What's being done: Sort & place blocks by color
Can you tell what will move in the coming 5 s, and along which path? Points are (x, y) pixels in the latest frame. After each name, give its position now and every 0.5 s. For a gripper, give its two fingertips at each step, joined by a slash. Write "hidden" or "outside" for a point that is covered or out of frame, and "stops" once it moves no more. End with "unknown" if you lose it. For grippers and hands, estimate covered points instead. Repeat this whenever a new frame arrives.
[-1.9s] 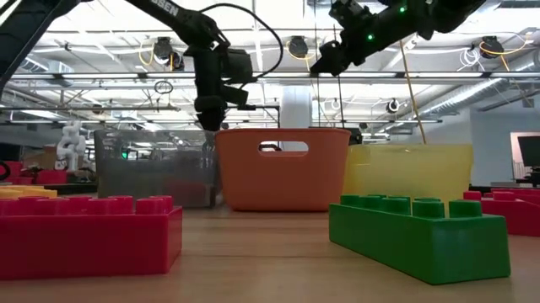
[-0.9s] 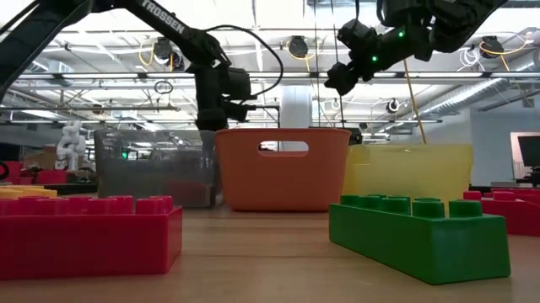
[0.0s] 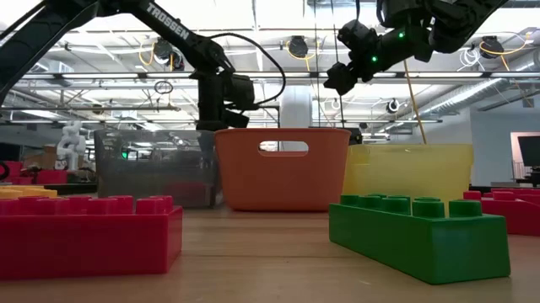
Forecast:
yellow toy block: hidden hidden hidden hidden hidden hidden hidden hidden hidden (246, 104) (272, 121)
robot's left gripper: (214, 167)/(213, 169) (213, 178)/(214, 180) (215, 182)/(216, 185) (211, 187)/(211, 189) (205, 186)/(205, 186) (181, 184)/(181, 184) (187, 176)/(187, 178) (181, 195)/(184, 198) (195, 157)/(197, 159) (249, 109)/(251, 106) (273, 130)/(274, 127)
robot's right gripper: (325, 86)/(336, 79) (325, 87)/(336, 79) (325, 89)/(336, 82) (324, 88)/(335, 81) (326, 81)/(337, 73) (327, 82)/(338, 75) (328, 84)/(338, 76) (328, 85)/(338, 77) (329, 84)/(339, 76) (330, 83)/(340, 75) (338, 75)/(348, 69)

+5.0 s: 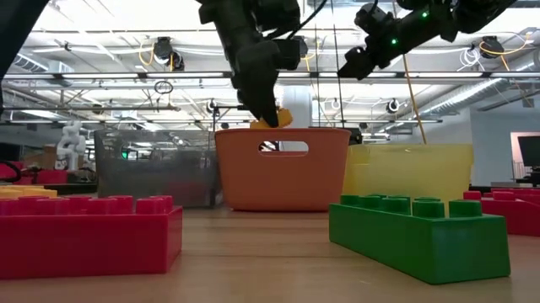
robot's left gripper: (273, 130)/(274, 127) (272, 134)/(280, 129) (248, 122)/(252, 127) (225, 127)/(221, 131) (233, 154)/(227, 157) (235, 165)/(226, 167) (236, 169)/(223, 173) (234, 169)/(227, 175) (225, 171)/(226, 175) (225, 175)/(235, 173) (222, 173)/(231, 176)
robot's right gripper: (338, 75)/(348, 69) (342, 71)/(353, 66) (342, 71)/(353, 66) (342, 72)/(353, 66) (342, 72)/(353, 66) (342, 72)/(353, 65) (343, 65)/(353, 60) stops

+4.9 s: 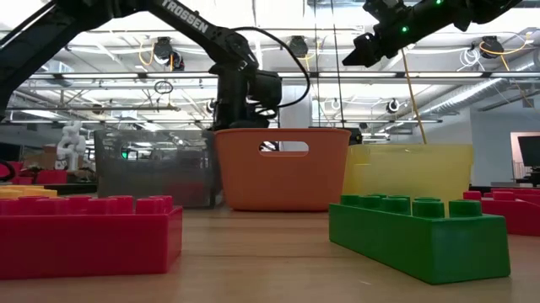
robot's left gripper: (223, 173)/(233, 175) (221, 187)/(229, 190) (196, 180)/(202, 187) (204, 151)/(206, 158) (211, 131)/(197, 136) (184, 166)/(171, 166) (194, 172)/(180, 173) (202, 174)/(172, 176) (212, 185)/(186, 191) (206, 190)/(184, 194) (198, 178)/(188, 180)

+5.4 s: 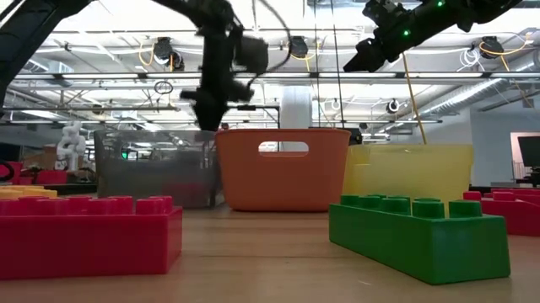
red toy block: hidden (202, 124) (180, 153) (171, 184) stops
robot's left gripper: (213, 136)/(207, 137) (204, 127)/(201, 124) (176, 142)/(169, 140) (176, 139)/(167, 136) (231, 62)/(233, 57) (228, 86)/(231, 81) (214, 100)/(216, 97) (197, 121)/(199, 117) (197, 120)/(198, 116) (197, 121)/(196, 118) (194, 126)/(194, 122)
robot's right gripper: (344, 70)/(354, 64) (345, 72)/(354, 66) (345, 71)/(354, 65) (345, 71)/(354, 65) (340, 70)/(349, 67) (325, 79)/(332, 82) (310, 101)/(320, 110) (313, 147)/(325, 156) (307, 159)/(324, 168) (298, 171)/(316, 180) (310, 177)/(326, 182)

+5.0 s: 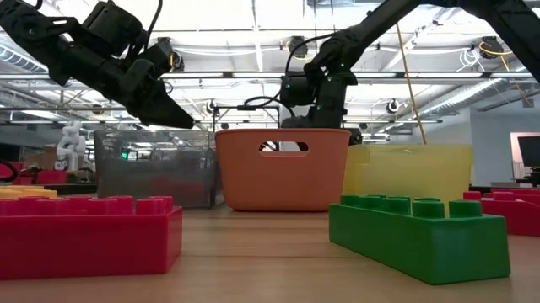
yellow toy block: hidden hidden hidden hidden hidden hidden hidden hidden (298, 95) (289, 93) (285, 112)
robot's left gripper: (194, 126)/(194, 122) (192, 129)/(192, 125) (192, 130)/(191, 126) (191, 130)/(191, 127) (190, 132)/(189, 129) (190, 132)/(190, 128) (189, 133)/(189, 130) (189, 133)/(189, 130) (190, 132)/(190, 129) (197, 121)/(198, 116) (206, 100)/(207, 93)
robot's right gripper: (310, 177)/(326, 182) (312, 179)/(330, 182) (307, 183)/(328, 186) (313, 191)/(330, 188) (309, 156)/(327, 157) (322, 181)/(341, 181) (321, 192)/(336, 190) (331, 185)/(336, 184) (299, 114)/(303, 117) (271, 85)/(274, 92) (267, 105)/(275, 116)

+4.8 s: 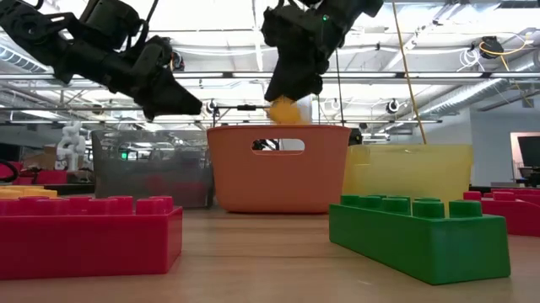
red toy block: (521, 205) (521, 205) (521, 205) (521, 205) (521, 205) (524, 205) (526, 205) (532, 205) (532, 205) (477, 96) (368, 40)
robot's left gripper: (202, 111)/(203, 106) (210, 83)/(210, 75) (205, 73)/(202, 62) (148, 77)/(144, 67) (83, 118)/(75, 112) (72, 118)/(61, 112) (86, 109)/(74, 101) (87, 109)/(75, 102) (94, 106)/(81, 100) (144, 79)/(136, 69) outside
robot's right gripper: (268, 99)/(274, 109) (300, 122)/(304, 132) (392, 79)/(389, 96) (445, 124)/(441, 138) (527, 135)/(515, 153) outside (538, 212)/outside outside outside (473, 99)/(470, 112) (348, 4)/(345, 21)

